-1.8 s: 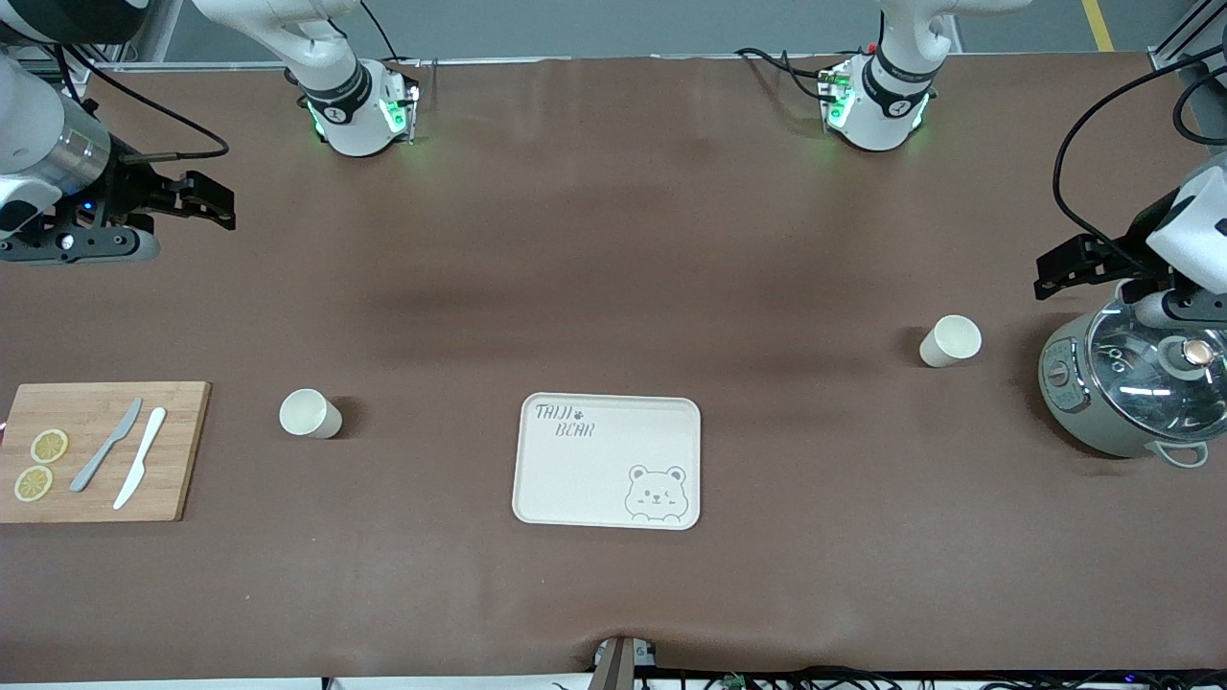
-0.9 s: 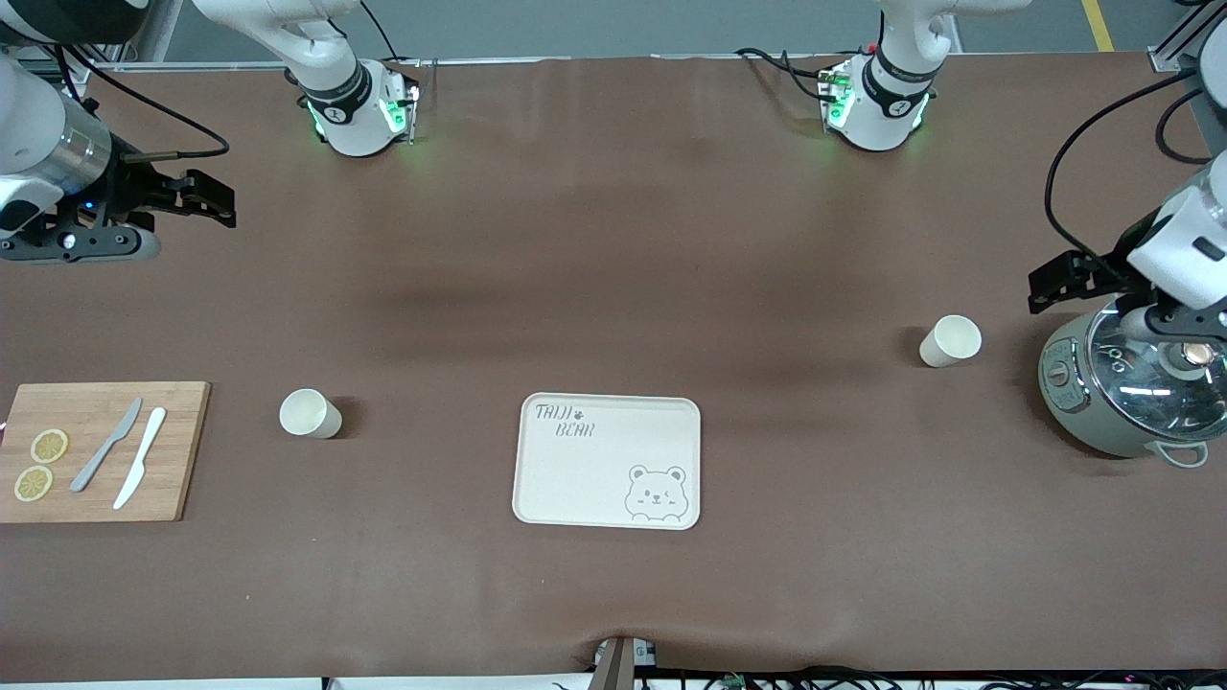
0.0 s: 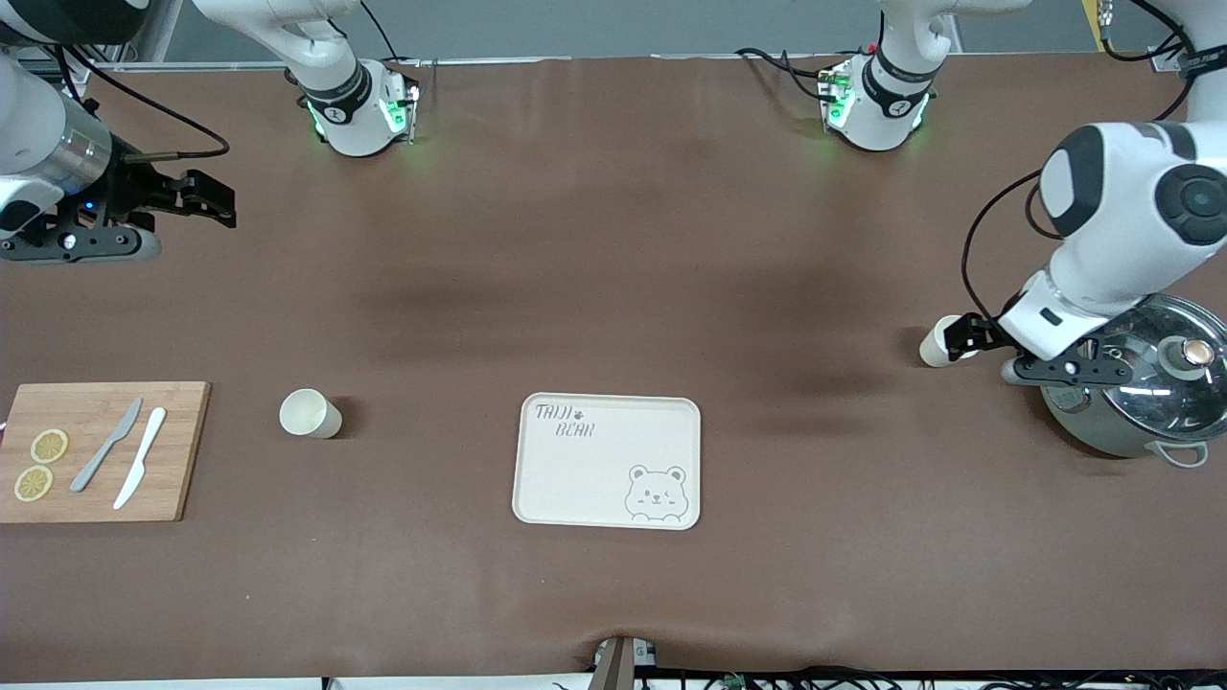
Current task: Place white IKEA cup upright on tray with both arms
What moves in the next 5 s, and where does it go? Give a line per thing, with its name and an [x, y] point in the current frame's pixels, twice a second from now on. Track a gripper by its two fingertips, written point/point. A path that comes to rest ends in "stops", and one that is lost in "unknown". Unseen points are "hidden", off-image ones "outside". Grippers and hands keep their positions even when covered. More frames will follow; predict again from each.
white cup: [949, 341] [949, 341] [949, 341] [949, 341] [949, 341] [948, 341] [946, 342] [943, 344] [940, 346] [939, 354] [923, 362]
robot's left gripper: [953, 356]/[1017, 359] [928, 352]/[987, 357] [912, 346]/[967, 351] [917, 339]/[971, 343] [916, 335]/[969, 339] [899, 335]/[950, 340] [888, 340]/[938, 345] [893, 343]/[933, 347] [913, 350]/[917, 351] [918, 356]/[921, 356] [908, 368]/[911, 369]
robot's right gripper: [157, 225]/[232, 220] [157, 225]/[232, 220] [158, 224]/[232, 219] [158, 224]/[232, 219] [158, 224]/[232, 219] [142, 226]/[218, 223] [117, 232]/[195, 232] [135, 290]/[209, 289] [135, 287]/[210, 289] [141, 292]/[216, 293] [144, 291]/[218, 294]

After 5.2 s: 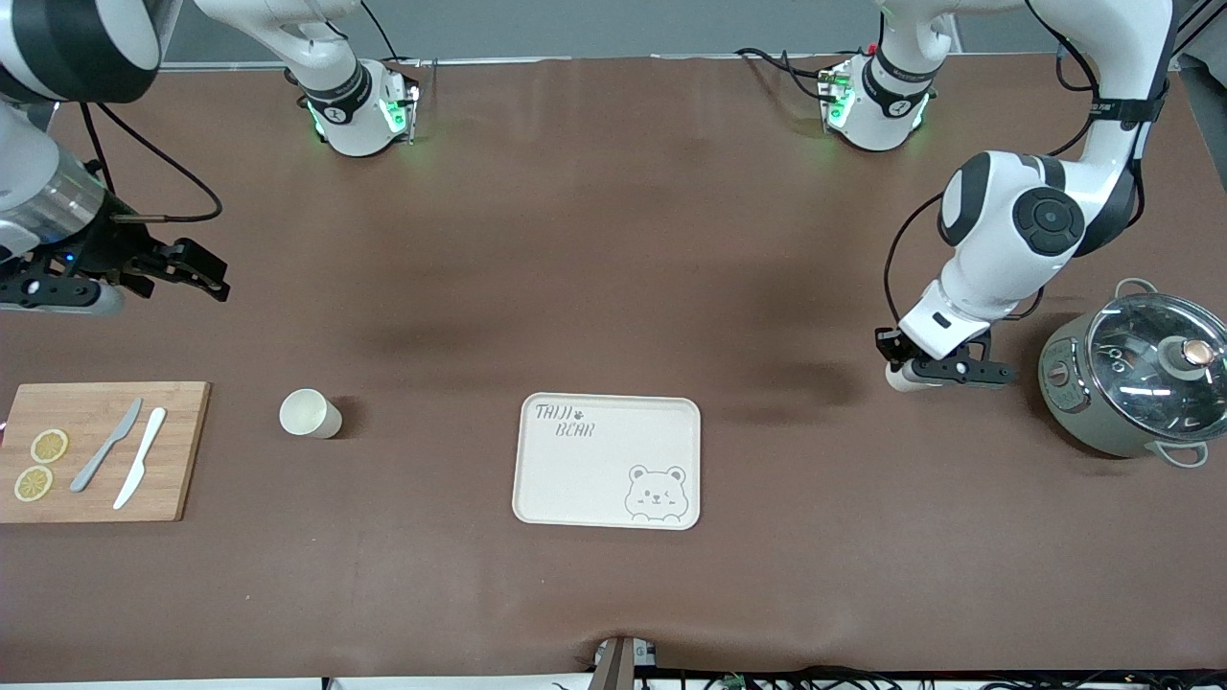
white cup: [914, 366] [884, 366] hidden hidden hidden [702, 402] [684, 409] [669, 416] stops
robot's left gripper: [894, 367]/[897, 368] [853, 367]/[856, 367] [793, 378]/[797, 378] [728, 399]/[731, 399] [703, 413]/[707, 413] [680, 412]/[683, 412] [661, 420]/[664, 420] [645, 432]/[648, 432] stops
robot's right gripper: [153, 292]/[223, 295] [143, 292]/[209, 297] [144, 291]/[210, 296] [144, 291]/[210, 296] [144, 291]/[210, 296] [144, 291]/[210, 296] [145, 291]/[211, 296] [145, 291]/[211, 296] [148, 291]/[214, 296] [125, 338]/[191, 342] [161, 404]/[221, 409]

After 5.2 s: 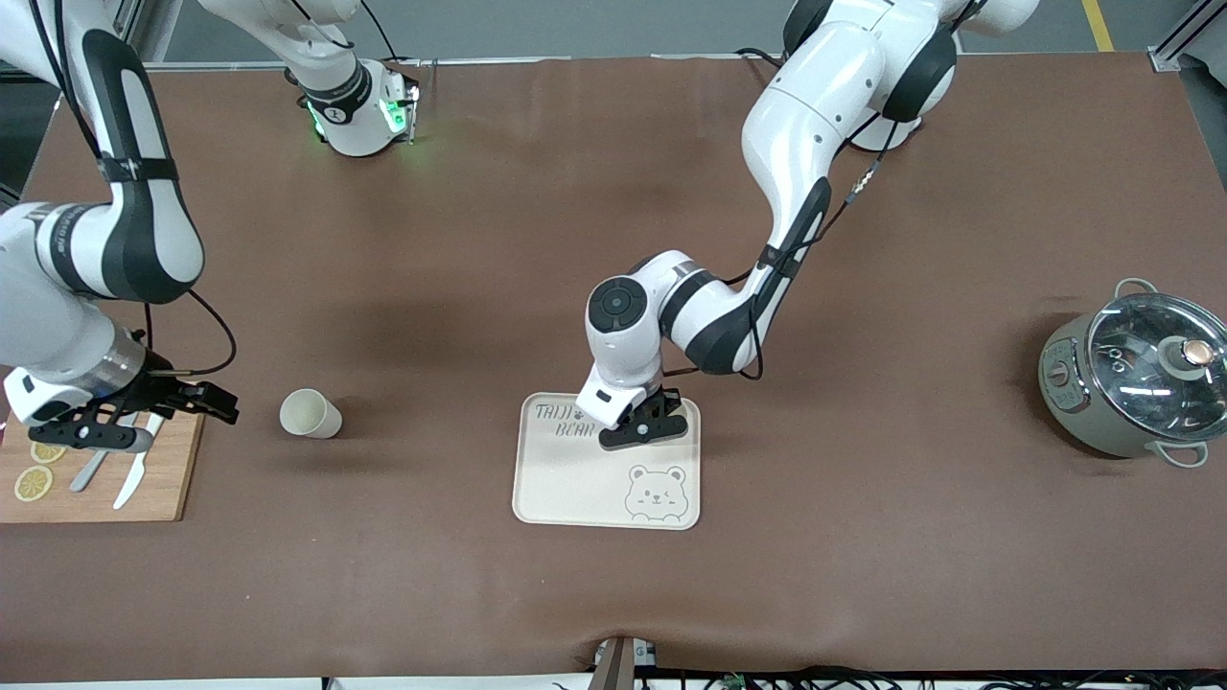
robot's left gripper: [640, 426]/[643, 426] [641, 426]/[643, 426] [626, 426]/[662, 419] [628, 422]/[669, 414] [629, 421]/[670, 413] [626, 416]/[668, 408] [628, 413]/[671, 404] [634, 395]/[680, 386] [653, 376]/[715, 366] [708, 379]/[778, 374] [868, 371]/[951, 377]
robot's right gripper: [174, 413]/[232, 418] [197, 427]/[252, 431] [223, 422]/[275, 426] [241, 415]/[292, 418] [250, 419]/[301, 421] [256, 423]/[300, 425] [280, 416]/[311, 417] [274, 409]/[321, 410] [234, 401]/[287, 403] [237, 408]/[289, 410] [243, 415]/[294, 417]

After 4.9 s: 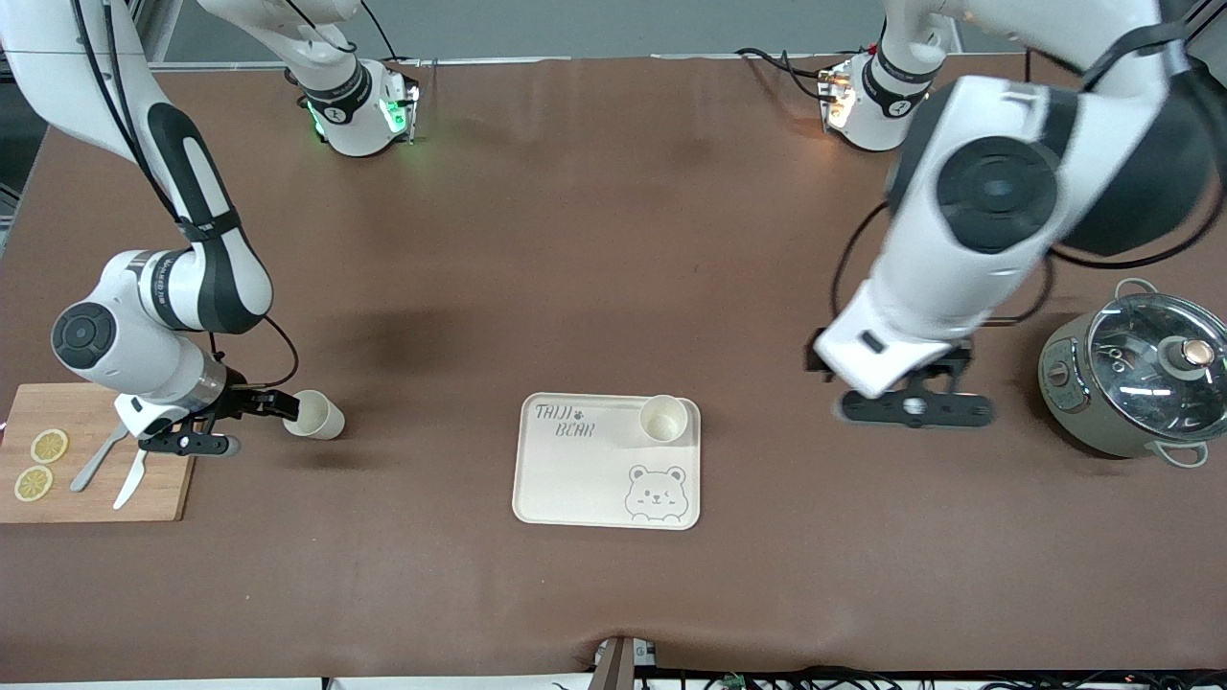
white cup: [314, 414] [314, 414] [314, 414] [314, 414] [308, 418] [302, 408] [297, 393] [367, 386] [457, 396] [521, 417] [542, 431]
robot's left gripper: [829, 375]/[910, 378] [966, 376]/[1054, 389] [1104, 383]/[1193, 404] [1131, 399]/[1218, 421] [1070, 406]/[1150, 419] [1011, 361]/[1090, 371] [992, 308]/[1069, 319] [1006, 269]/[1086, 279] [1027, 246]/[1110, 254] [1055, 248]/[1138, 254] [1051, 247]/[1133, 253]
robot's right gripper: [241, 413]/[293, 415] [249, 417]/[300, 419] [253, 416]/[303, 418] [259, 418]/[307, 420] [282, 421]/[292, 421] [287, 422]/[289, 422] [269, 395]/[271, 395] [358, 379]/[360, 380] [444, 390]/[446, 391] [509, 412]/[511, 413] [533, 428]/[535, 429]

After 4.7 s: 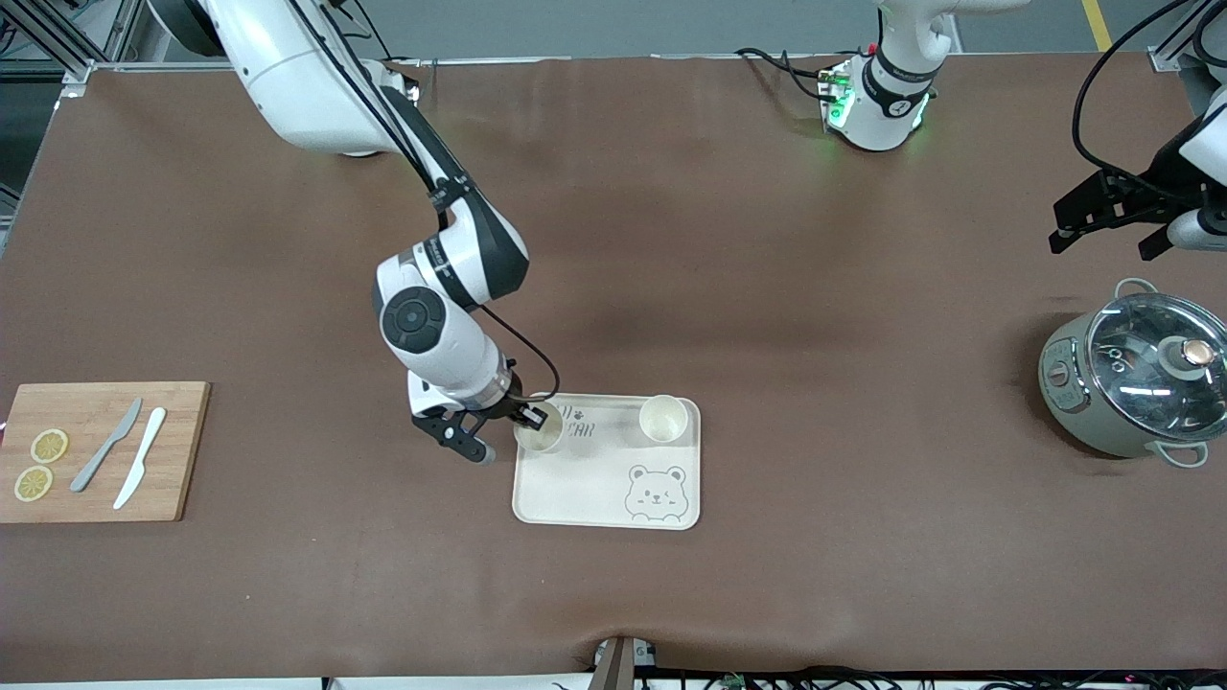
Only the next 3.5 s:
robot's right gripper: [525, 419]/[527, 420] [533, 432]/[535, 433] [536, 436]/[537, 437] [523, 429]/[549, 444] [509, 422]/[553, 447] [422, 382]/[479, 402] [157, 376]/[230, 379] [100, 347]/[174, 351]

